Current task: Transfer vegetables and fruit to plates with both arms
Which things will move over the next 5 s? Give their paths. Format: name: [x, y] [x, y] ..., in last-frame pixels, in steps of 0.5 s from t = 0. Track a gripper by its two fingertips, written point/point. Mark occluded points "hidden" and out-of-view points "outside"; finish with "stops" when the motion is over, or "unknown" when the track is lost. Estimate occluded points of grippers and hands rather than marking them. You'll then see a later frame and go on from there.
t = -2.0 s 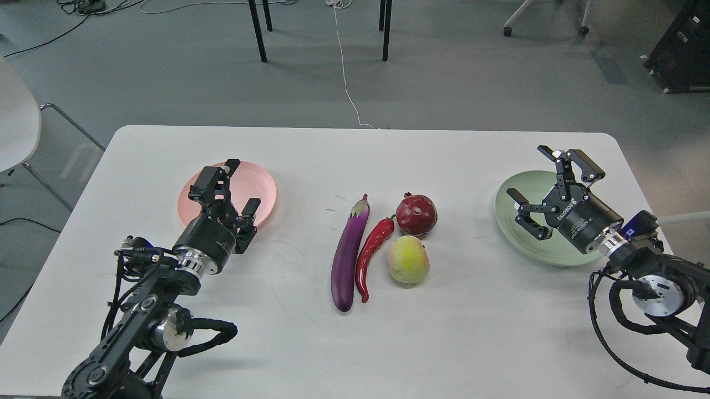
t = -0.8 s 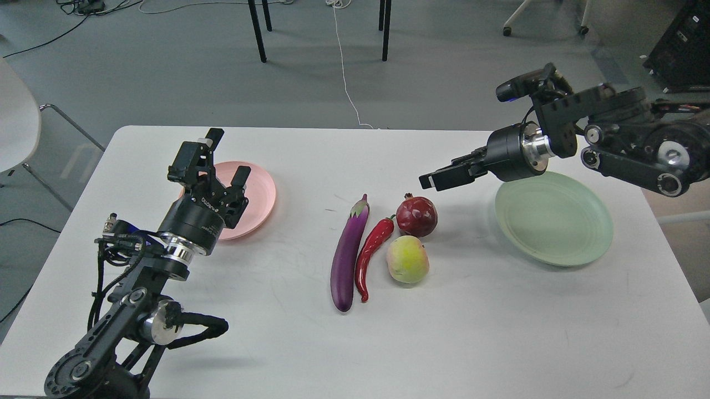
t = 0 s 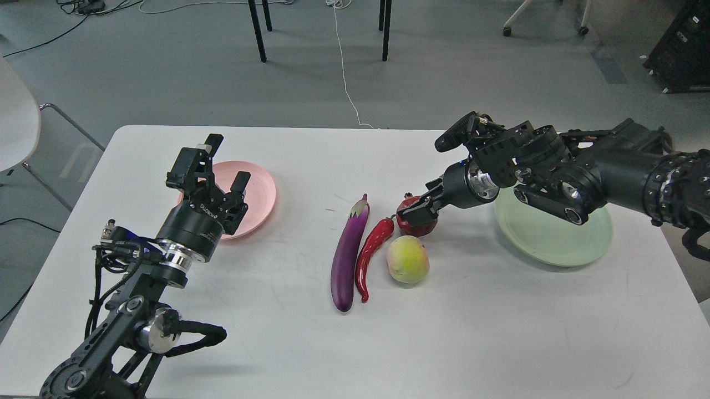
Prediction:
dark red pomegranate: [417, 215] [416, 215] [418, 213] [485, 206] [551, 198] [532, 195] [530, 197] [531, 199] [529, 201] [529, 201] hidden
robot's right gripper: [400, 216]/[427, 192] [406, 223]/[428, 200] [409, 218]/[421, 205] [477, 161]/[492, 150] [554, 198]/[571, 188] [521, 200]/[545, 184] [525, 202]/[556, 182] [461, 172]/[490, 154] [393, 242]/[415, 215] [387, 262]/[407, 231] [387, 269]/[406, 238]

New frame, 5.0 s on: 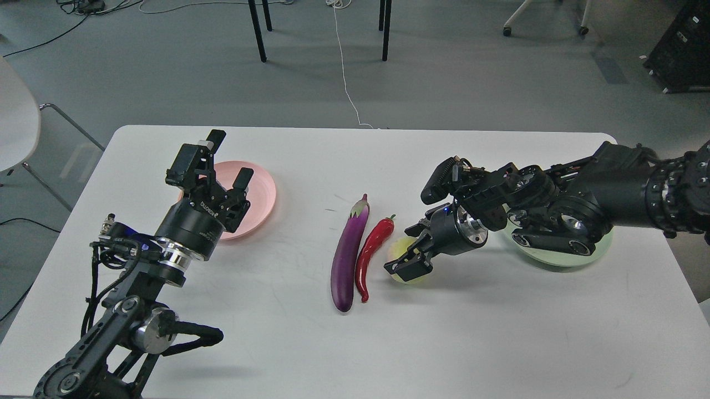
yellow-green peach: [408, 260] [414, 230] [450, 173] [551, 196] [557, 227] [548, 231] [550, 239] stops
robot's left gripper: [225, 133]/[253, 168] [224, 132]/[252, 168] [225, 130]/[254, 166] [232, 132]/[260, 167] [232, 131]/[260, 166] [231, 130]/[259, 166] [227, 125]/[255, 161] [252, 132]/[269, 167] [352, 237]/[321, 218] [347, 250]/[320, 219] [353, 264]/[329, 239]
robot's right gripper: [387, 270]/[406, 239] [392, 269]/[402, 251] [432, 179]/[446, 162] [534, 204]/[549, 188] [539, 237]/[562, 212] [534, 235]/[560, 207] [484, 123]/[514, 125] [531, 88]/[504, 130] [553, 118]/[519, 157] [562, 113]/[526, 152] [577, 110]/[540, 150]

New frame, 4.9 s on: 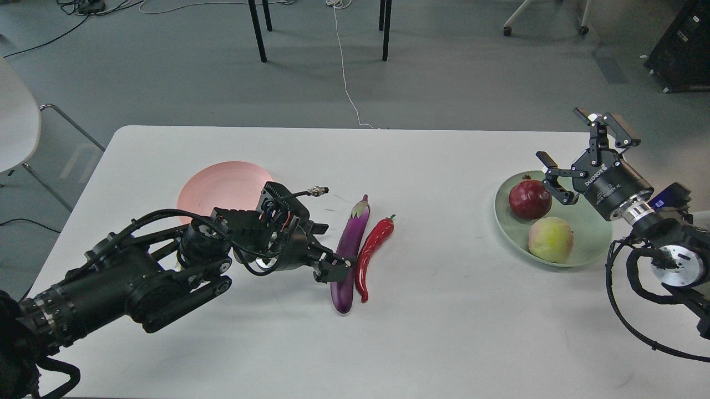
purple eggplant: [348, 255] [348, 252] [347, 250] [345, 245] [295, 189] [227, 190] [219, 195] [214, 205] [206, 204] stops
robot's left gripper: [352, 263]/[327, 236] [351, 264]/[333, 245] [343, 259]/[340, 256] [344, 250]/[341, 247] [301, 194]/[298, 192] [226, 194]/[221, 192] [223, 202]/[212, 196] [225, 210]/[196, 197] [228, 183]/[193, 166] [349, 194]/[319, 166] [407, 247]/[376, 218]
robot's right gripper: [576, 110]/[540, 150] [575, 111]/[539, 151] [574, 112]/[539, 152] [573, 112]/[538, 152] [573, 112]/[538, 152] [572, 113]/[537, 153] [572, 113]/[537, 153] [573, 113]/[538, 153] [572, 111]/[537, 151] [583, 110]/[547, 150] [603, 108]/[566, 149]

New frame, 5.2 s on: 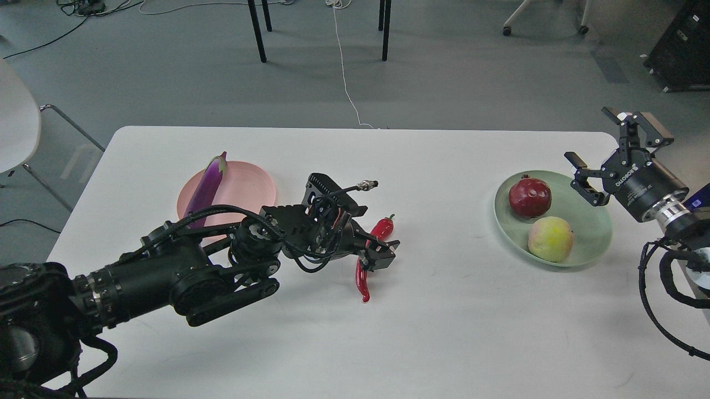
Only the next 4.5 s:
red chili pepper: [372, 253] [372, 253] [371, 253] [322, 219] [252, 193] [232, 199] [236, 205] stops
robot's left gripper: [396, 247]/[366, 217] [397, 252]/[369, 225] [379, 248]/[375, 243] [342, 200]/[337, 196] [251, 189]/[242, 183] [245, 194]/[221, 180] [289, 154]/[256, 147] [306, 72]/[302, 110] [272, 54]/[287, 98] [253, 70]/[279, 112]
robot's right gripper: [605, 109]/[568, 150] [608, 110]/[571, 151] [608, 111]/[571, 152] [609, 109]/[572, 151] [604, 111]/[568, 152] [605, 110]/[568, 151] [607, 106]/[570, 147] [614, 81]/[573, 124] [613, 51]/[569, 96] [566, 82]/[528, 123]

